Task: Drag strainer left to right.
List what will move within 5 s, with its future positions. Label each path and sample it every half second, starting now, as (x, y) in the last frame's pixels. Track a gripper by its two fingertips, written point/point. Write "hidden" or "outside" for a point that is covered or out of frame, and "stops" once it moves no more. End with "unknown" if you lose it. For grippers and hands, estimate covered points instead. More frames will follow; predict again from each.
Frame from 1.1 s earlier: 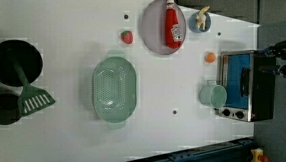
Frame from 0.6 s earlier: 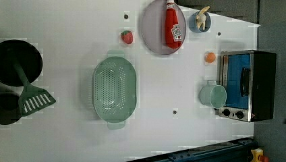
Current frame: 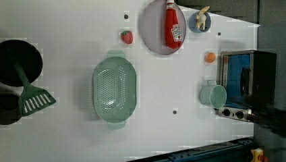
green oval strainer: (115, 90) (115, 90) (116, 90) (118, 92) (125, 89) (133, 90) (143, 89) (155, 86) (167, 84) (178, 84) (189, 83)
black robot gripper: (231, 99)/(241, 117) (167, 98)/(180, 118) (134, 93)/(146, 114) (126, 86)/(134, 106) (127, 81)/(132, 102) (133, 85)/(137, 105) (142, 83)/(146, 103) (154, 79)/(156, 98) (165, 79)/(167, 97) (174, 79)/(176, 97) (185, 78)/(187, 95)

